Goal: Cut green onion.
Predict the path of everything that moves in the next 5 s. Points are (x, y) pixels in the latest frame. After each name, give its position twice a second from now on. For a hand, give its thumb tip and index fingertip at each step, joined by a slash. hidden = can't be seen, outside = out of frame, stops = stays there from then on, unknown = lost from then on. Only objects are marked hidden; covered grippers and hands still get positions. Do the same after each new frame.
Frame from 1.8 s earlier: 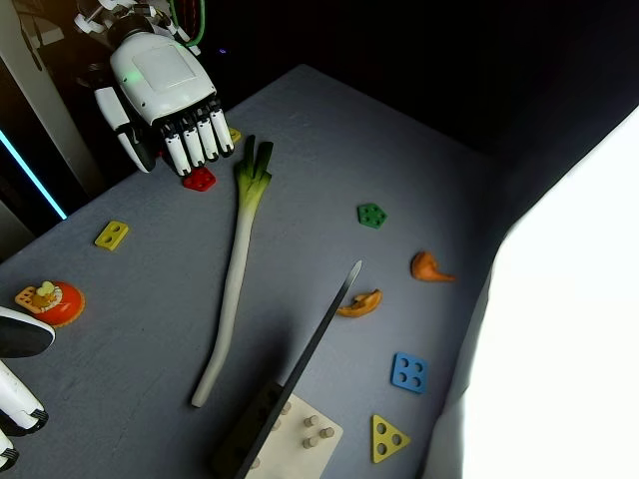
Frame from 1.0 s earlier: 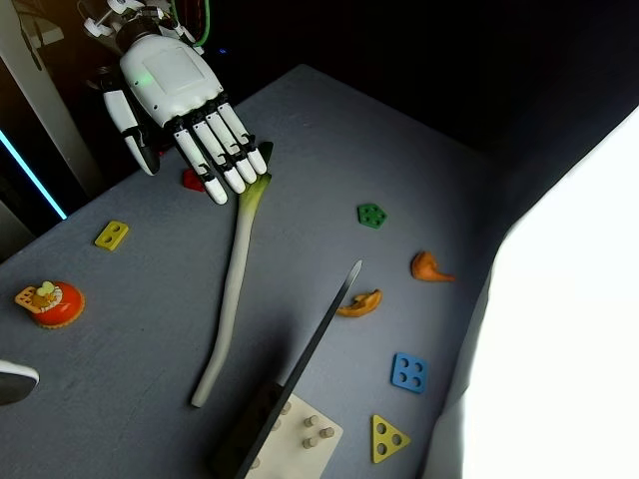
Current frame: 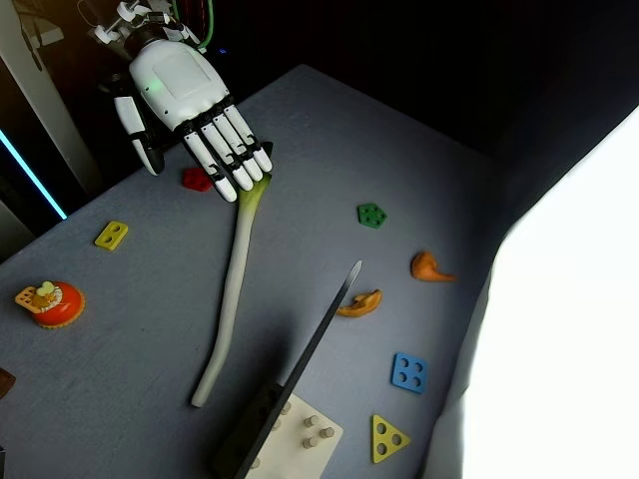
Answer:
large kitchen knife: (272, 419) (272, 419) (272, 419) (272, 419) (271, 419) (268, 421) (265, 422) (273, 424) (290, 425) (239, 369) (197, 319)
left robot hand: outside (52, 473)/(100, 477) (68, 476)/(112, 477) (85, 477)/(127, 477) (88, 477)/(136, 477) (89, 477)/(144, 477) (90, 477)/(152, 477) outside outside (74, 427)/(191, 461) (62, 352)/(177, 426)
right robot hand: (157, 173)/(232, 200) (163, 176)/(236, 200) (166, 178)/(235, 202) (167, 181)/(234, 205) (168, 187)/(234, 208) (171, 188)/(238, 206) (173, 189)/(242, 204) (176, 191)/(244, 205) (179, 194)/(245, 209) stops

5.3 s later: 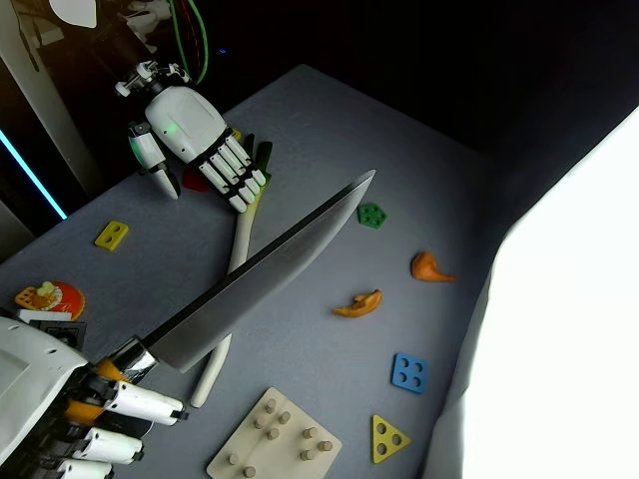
large kitchen knife: (204, 322) (218, 311) (216, 298) (201, 310) (176, 329) (168, 346) (164, 376) (177, 401) (220, 416) (256, 429) (260, 434)
left robot hand: (80, 336)/(184, 414) (102, 317)/(201, 386) (102, 305)/(200, 363) (92, 320)/(183, 379) (64, 342)/(152, 412) (53, 357)/(136, 437) (36, 392)/(108, 477) (31, 445)/(106, 477) outside outside outside
right robot hand: (177, 198)/(244, 211) (176, 198)/(243, 211) (176, 198)/(243, 211) (176, 198)/(243, 211) (175, 198)/(243, 211) (175, 198)/(243, 211) (176, 198)/(243, 211) (178, 197)/(245, 211) (187, 195)/(256, 211) (193, 192)/(266, 212) (185, 190)/(264, 216)

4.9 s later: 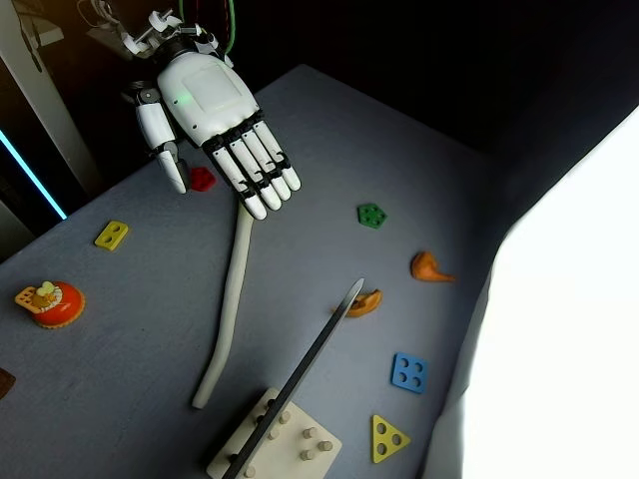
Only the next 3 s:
right robot hand: (184, 192)/(262, 218) (191, 183)/(275, 210) (181, 180)/(267, 209) (158, 177)/(245, 210) (147, 177)/(234, 213) (143, 176)/(229, 212) (142, 176)/(227, 212)

